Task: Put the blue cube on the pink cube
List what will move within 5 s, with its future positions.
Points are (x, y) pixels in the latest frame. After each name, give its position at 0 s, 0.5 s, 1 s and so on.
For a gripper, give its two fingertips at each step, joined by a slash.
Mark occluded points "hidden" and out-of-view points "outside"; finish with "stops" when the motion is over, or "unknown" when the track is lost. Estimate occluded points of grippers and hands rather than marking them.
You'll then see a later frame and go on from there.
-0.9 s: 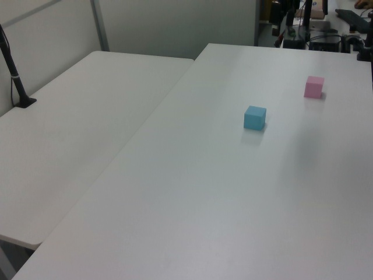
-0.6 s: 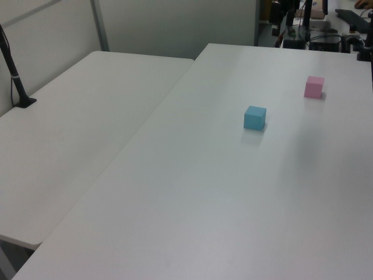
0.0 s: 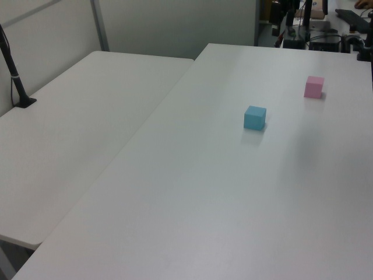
blue cube: (255, 118) (255, 118) (255, 118) (255, 118) (255, 118) (255, 118) (254, 117) (269, 87) (293, 65) (304, 64) (313, 63)
gripper: (289, 27)/(276, 37) (289, 27)/(276, 37) (289, 27)/(276, 37) (284, 37)/(275, 48) (269, 80)/(262, 93) (263, 108)/(253, 120) (261, 114)/(255, 123) (279, 82)/(273, 90) (305, 59)/(300, 66) (317, 60)/(314, 66) (320, 61)/(317, 67)

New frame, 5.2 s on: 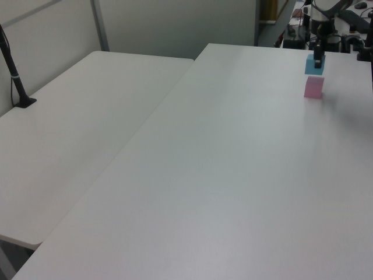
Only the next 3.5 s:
blue cube: (315, 64) (316, 71) stops
gripper: (321, 62)/(319, 68) (323, 69)/(320, 75) (324, 66)/(320, 76) (329, 46)/(324, 54) (315, 19)/(303, 26) (303, 20)/(292, 28) (293, 29)/(283, 39) (292, 27)/(281, 37)

